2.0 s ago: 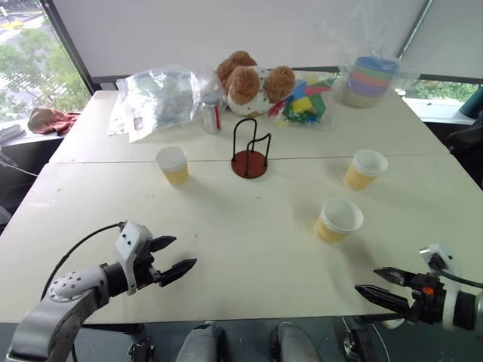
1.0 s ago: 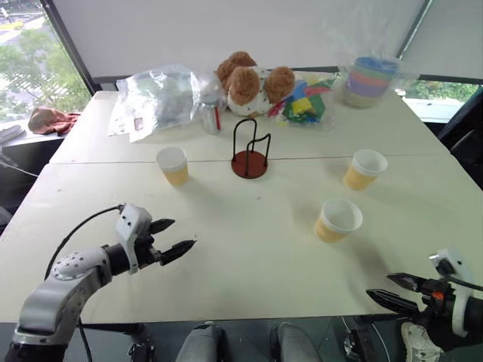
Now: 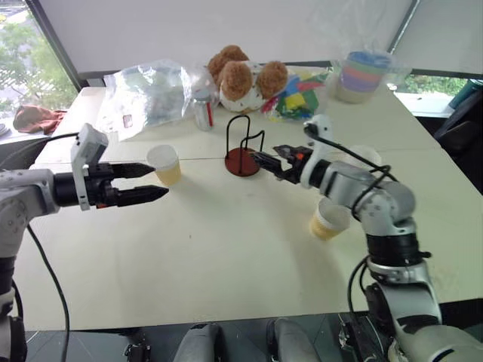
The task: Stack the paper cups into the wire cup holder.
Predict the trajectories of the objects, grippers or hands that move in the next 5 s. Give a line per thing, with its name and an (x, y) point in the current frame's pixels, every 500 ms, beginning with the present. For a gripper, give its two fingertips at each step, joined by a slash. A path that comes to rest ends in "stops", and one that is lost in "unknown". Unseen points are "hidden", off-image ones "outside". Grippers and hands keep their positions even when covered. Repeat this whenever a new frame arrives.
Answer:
wire cup holder with wooden base: (244, 150) (241, 150) (233, 156) (226, 195) (230, 210) (233, 213) stops
yellow paper cup: (331, 218) (328, 217) (324, 217) (323, 215) (327, 217) (331, 217) (332, 217) (331, 218) (308, 185) (270, 144) (249, 169)
yellow paper cup: (358, 166) (356, 165) (350, 163) (349, 163) (354, 165) (357, 166) stops
left gripper: (155, 169)/(169, 190) (149, 175)/(166, 194) (150, 173)/(168, 193) (155, 173)/(171, 194) (162, 175)/(176, 197) (178, 178)/(186, 206) (189, 188)/(191, 225) (191, 201)/(192, 238) (187, 202)/(188, 239) (181, 201)/(183, 236) (183, 200)/(185, 234)
right gripper: (273, 148)/(251, 154) (237, 144)/(223, 146) (229, 146)/(220, 148) (219, 191)/(216, 196) (223, 198)/(217, 225) (275, 195)/(266, 231) (325, 196)/(316, 228) (330, 215)/(326, 239) (309, 188)/(306, 200) (278, 146)/(274, 156) (255, 170)/(253, 179)

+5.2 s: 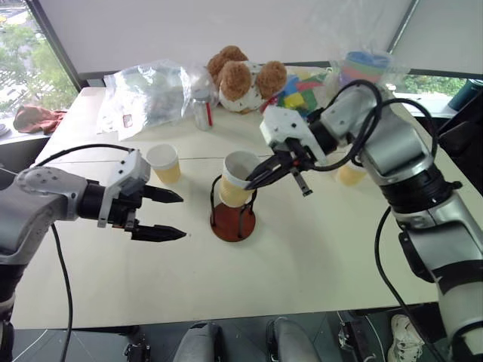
yellow paper cup: (240, 179) (238, 194) (236, 205) (236, 206) (232, 206) (228, 207) (231, 206) (233, 206) (234, 206) stops
yellow paper cup: (357, 166) (358, 166) (358, 166) (353, 157) (336, 139) (320, 120) (275, 135) (252, 171) (234, 201) stops
left gripper: (183, 200)/(186, 234) (187, 197)/(191, 231) (191, 195)/(195, 228) (190, 189)/(193, 223) (182, 183)/(186, 217) (175, 178)/(178, 211) (175, 181)/(179, 214) (179, 185)/(184, 217) (177, 178)/(183, 211) (156, 139)/(164, 173) (166, 146)/(168, 174)
right gripper: (246, 179)/(244, 189) (244, 178)/(249, 196) (239, 168)/(253, 196) (300, 124)/(301, 150) (309, 122)/(308, 141) (319, 121)/(315, 132) (281, 131)/(280, 149) (254, 157)/(264, 181) (241, 164)/(257, 196) (283, 120)/(287, 157) (317, 143)/(305, 168)

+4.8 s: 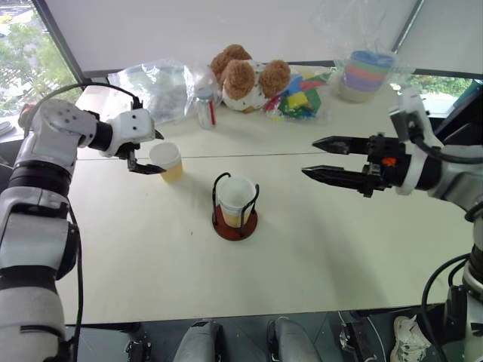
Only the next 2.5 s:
yellow paper cup: (167, 162) (170, 157) (190, 141) (246, 137) (241, 171) (241, 195)
left gripper: (164, 139)/(167, 170) (169, 155)/(171, 172) (189, 148)/(191, 153) (238, 141)/(241, 150) (241, 162)/(233, 177) (246, 164)/(226, 191)
right gripper: (312, 144)/(301, 170) (326, 143)/(311, 166) (335, 148)/(320, 172) (343, 162)/(329, 187) (323, 178)/(313, 209) (317, 186)/(306, 217)

